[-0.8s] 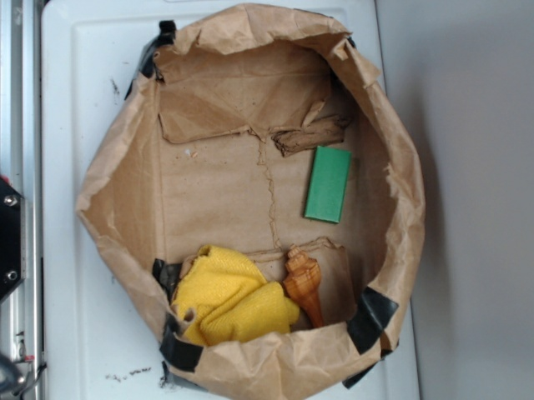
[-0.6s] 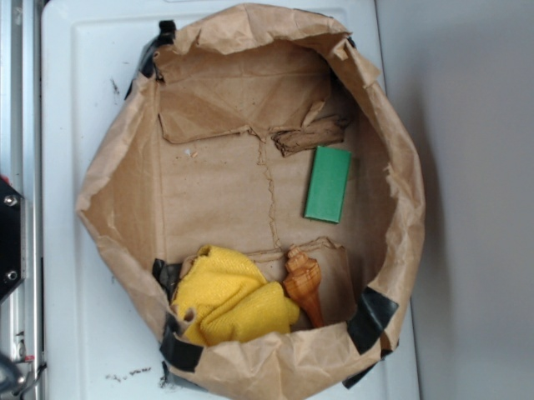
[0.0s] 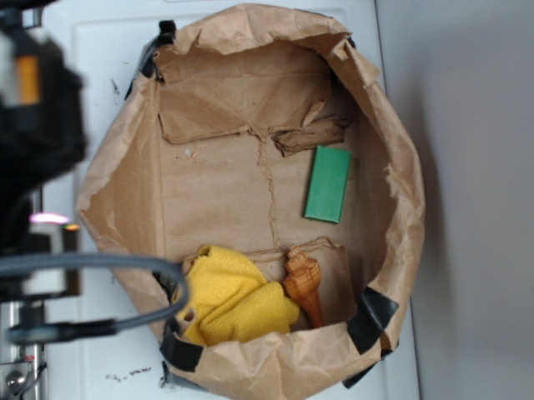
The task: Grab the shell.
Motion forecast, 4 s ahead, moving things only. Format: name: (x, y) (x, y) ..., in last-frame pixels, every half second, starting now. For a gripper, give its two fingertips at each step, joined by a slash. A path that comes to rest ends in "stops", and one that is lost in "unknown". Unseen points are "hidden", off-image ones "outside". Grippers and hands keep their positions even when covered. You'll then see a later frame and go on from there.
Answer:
orange spiral shell: (304, 283) (304, 283) (304, 283) (304, 283) (304, 283) (304, 283) (304, 283) (300, 264) (293, 234)
black robot gripper: (71, 96)/(67, 162) (236, 136)/(216, 203) (267, 150)/(254, 219) (298, 164)/(293, 234) (310, 178)/(306, 246) (312, 208)/(305, 271) (316, 248)/(292, 290) (316, 247)/(279, 271) (308, 220)/(275, 240)

